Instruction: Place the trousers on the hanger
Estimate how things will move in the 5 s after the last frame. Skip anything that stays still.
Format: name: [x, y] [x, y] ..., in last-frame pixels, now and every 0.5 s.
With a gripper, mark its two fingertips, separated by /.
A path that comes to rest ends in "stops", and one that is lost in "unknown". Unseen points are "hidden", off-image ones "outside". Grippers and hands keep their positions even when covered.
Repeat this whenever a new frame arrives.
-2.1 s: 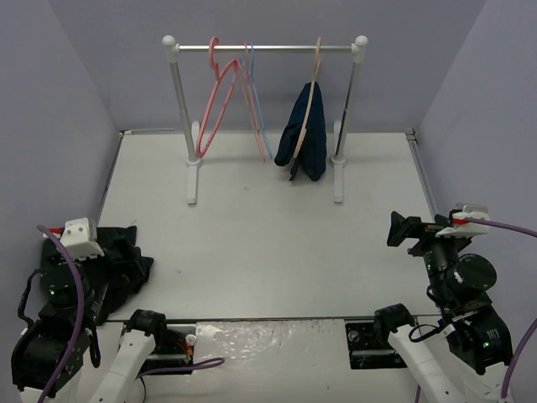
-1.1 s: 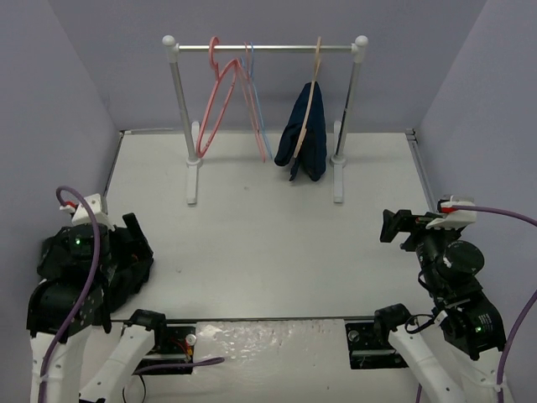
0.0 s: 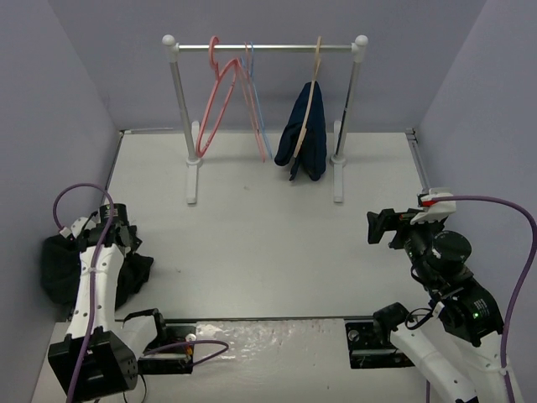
black trousers: [96, 269] [109, 263] [164, 245] [253, 228] [259, 244] [240, 257] [242, 256] [244, 251] [259, 215] [280, 223] [301, 231]
robot's left gripper: [108, 279]/[126, 254] [131, 265]/[132, 264] [193, 222]/[193, 221] [236, 182]/[236, 182] [172, 227]/[196, 220] [171, 234]/[197, 227] [169, 239]/[195, 233] [159, 231]/[187, 225] [167, 230]/[193, 225] [185, 246]/[210, 241] [189, 246]/[214, 240]
robot's right gripper: [368, 211]/[404, 208] [361, 211]/[396, 206] [347, 204]/[381, 198] [344, 199]/[378, 193] [322, 207]/[352, 201] [278, 268]/[300, 255] [269, 295]/[282, 283] [254, 221]/[255, 221] [266, 170]/[266, 170] [322, 182]/[322, 182] [345, 197]/[367, 197]

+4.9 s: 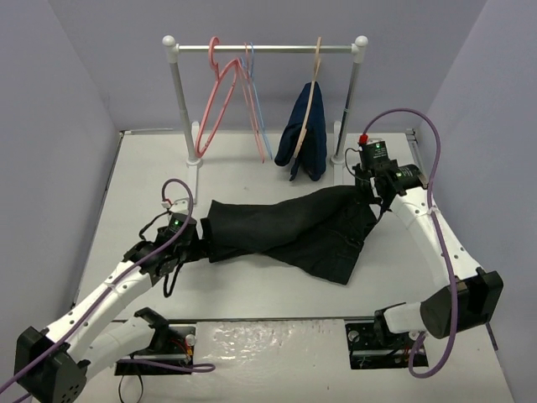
black trousers: [300, 230] [303, 233] [301, 233] [291, 227] [286, 225] [263, 185] [276, 221] [281, 233] [283, 233] [288, 238] [284, 238]
robot's left gripper: [188, 249]/[213, 245] [198, 240]/[221, 233] [218, 234]/[218, 234] [211, 211]/[212, 210] [207, 215]/[207, 215] [171, 164]/[176, 164] [164, 229]/[194, 227] [159, 248]/[184, 235] [155, 249]/[176, 231] [151, 258]/[170, 239] [133, 268]/[151, 248]
robot's right gripper: [360, 199]/[361, 199] [337, 198]/[363, 200] [333, 233]/[358, 241] [328, 254]/[349, 267] [328, 257]/[329, 257] [353, 172]/[355, 173] [372, 227]/[385, 231] [340, 219]/[359, 223] [345, 247]/[367, 264] [366, 234]/[386, 255] [339, 225]/[365, 236]

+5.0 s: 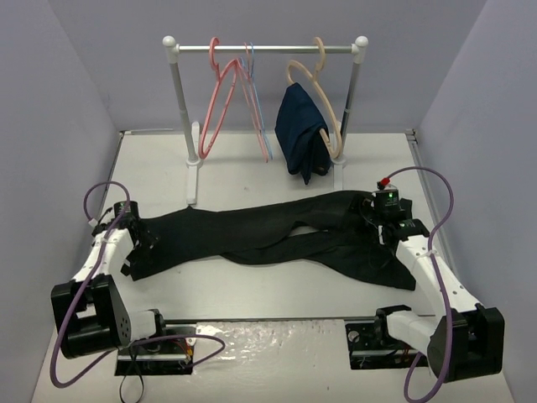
black trousers: [284, 238] [284, 238] [284, 238] [284, 238] [283, 238] [282, 238] [271, 227] stops
robot's left gripper: [132, 267]/[150, 247] [143, 263]/[149, 257] [137, 238]/[137, 238] [125, 269]/[147, 248] [131, 267]/[150, 251] [140, 257]/[140, 257] [129, 198]/[129, 198] [128, 171]/[143, 159] [144, 211]/[159, 197] [169, 255]/[184, 243] [175, 247]/[175, 247]
robot's right gripper: [340, 225]/[365, 236] [336, 226]/[362, 236] [336, 228]/[362, 237] [333, 229]/[359, 238] [332, 230]/[358, 238] [332, 229]/[358, 238] [332, 229]/[358, 237] [330, 230]/[356, 237] [324, 234]/[350, 240] [321, 236]/[348, 241] [317, 246]/[341, 256]

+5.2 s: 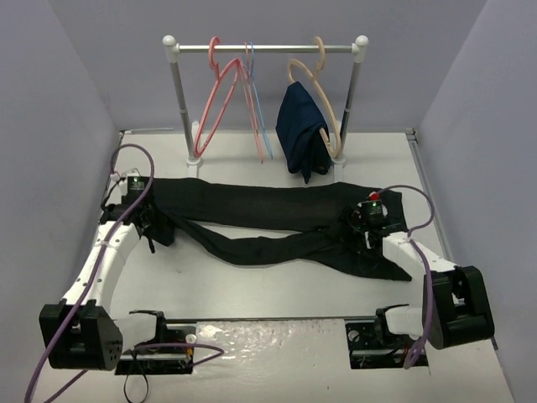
robot's left gripper: [151, 222]/[151, 222] [93, 236]/[120, 225] [145, 247]/[171, 238] [150, 262]/[171, 249] [139, 252]/[154, 237] [144, 248]/[155, 235] [147, 245]/[153, 239] [145, 225]/[145, 225] [144, 231]/[144, 231] [140, 259]/[140, 259] [129, 253]/[129, 253]
robot's right gripper: [329, 236]/[350, 251] [347, 218]/[372, 232] [325, 236]/[351, 241] [312, 255]/[337, 259] [311, 251]/[336, 256] [311, 251]/[336, 256] [311, 251]/[336, 256] [311, 252]/[336, 257] [314, 251]/[339, 256] [317, 252]/[343, 258] [354, 245]/[374, 265]

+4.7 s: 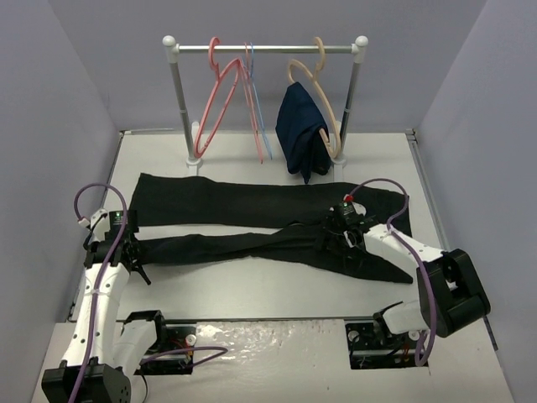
black trousers: [276, 227] [274, 228] [274, 230] [275, 237] [274, 236] [273, 239] stops
robot's left gripper: [133, 256]/[133, 256] [135, 255]/[135, 255] [144, 258]/[144, 258] [148, 262]/[148, 262] [153, 201]/[153, 201] [148, 264]/[149, 263] [110, 258]/[118, 245] [164, 237]/[184, 229] [161, 248]/[178, 245] [164, 248]/[165, 248] [105, 265]/[107, 264]
robot's right gripper: [319, 250]/[345, 258] [348, 243]/[371, 260] [280, 268]/[301, 264] [286, 286]/[304, 282] [296, 298]/[317, 294] [296, 297]/[319, 293] [299, 271]/[324, 270] [309, 257]/[334, 258] stops

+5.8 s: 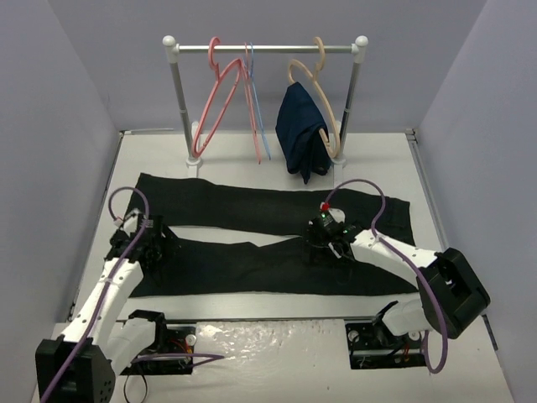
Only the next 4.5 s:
black trousers: [268, 241] [268, 242] [269, 244] [269, 245] [268, 248] [267, 252] stops
robot's left gripper: [161, 260]/[176, 247] [165, 279]/[178, 264] [158, 231]/[173, 218] [152, 207]/[166, 197] [130, 228]/[140, 215] [125, 221]/[138, 204] [137, 218]/[157, 201] [134, 217]/[157, 201] [136, 222]/[158, 206] [148, 210]/[164, 190]
robot's right gripper: [308, 262]/[334, 264] [320, 255]/[344, 269] [328, 223]/[354, 234] [320, 219]/[346, 226] [320, 227]/[345, 235] [339, 193]/[365, 205] [380, 183]/[403, 199] [370, 192]/[392, 205] [375, 199]/[382, 203] [377, 202]/[377, 203]

